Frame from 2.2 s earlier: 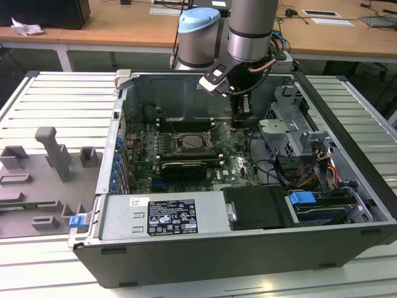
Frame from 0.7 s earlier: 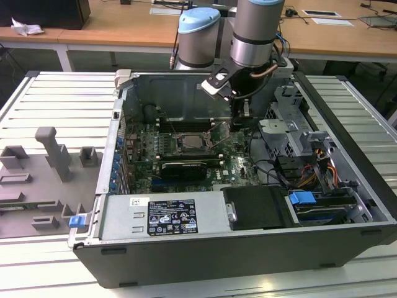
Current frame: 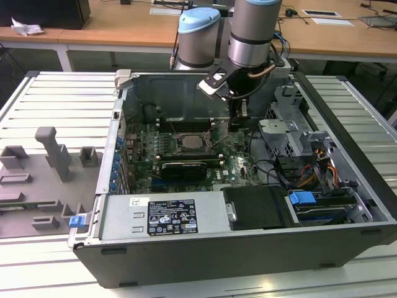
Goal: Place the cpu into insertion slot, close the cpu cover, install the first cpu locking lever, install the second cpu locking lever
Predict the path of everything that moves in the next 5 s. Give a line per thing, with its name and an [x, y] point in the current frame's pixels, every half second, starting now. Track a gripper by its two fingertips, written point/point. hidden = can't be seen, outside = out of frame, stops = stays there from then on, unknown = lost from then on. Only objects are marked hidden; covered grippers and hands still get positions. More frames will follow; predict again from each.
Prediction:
metal cpu cover: [216, 134] [216, 134] [215, 133] [214, 133] [213, 132] [212, 132] [211, 132] [209, 132] stops
metal cpu locking lever: [215, 126] [215, 126] [214, 125] [212, 125] [211, 125] [210, 124] [209, 124] [208, 124] stops
gripper: [233, 133]/[233, 133] [232, 132]/[232, 132] [230, 132]/[230, 132] [227, 132]/[227, 132] [226, 132]/[226, 132] [224, 132]/[224, 132] [222, 132]/[222, 132] [220, 133]/[220, 132] [219, 133]/[219, 132] [218, 133]/[218, 132] [215, 133]/[215, 133]

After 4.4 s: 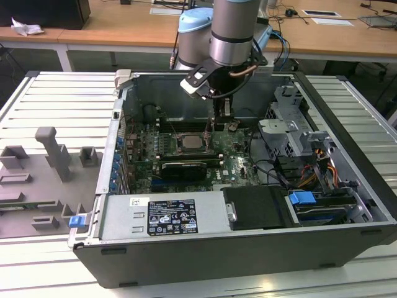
metal cpu cover: [208, 132] [207, 132] [205, 133] [201, 136] [198, 138] [194, 141] stops
metal cpu locking lever: [207, 124] [206, 124] [203, 125] [199, 126] [194, 127] [189, 129] stops
gripper: [218, 133]/[218, 132] [216, 133]/[216, 133] [213, 133]/[213, 133] [210, 134]/[210, 134] [206, 137]/[206, 137] [201, 136]/[201, 136] [198, 136]/[198, 136] stops

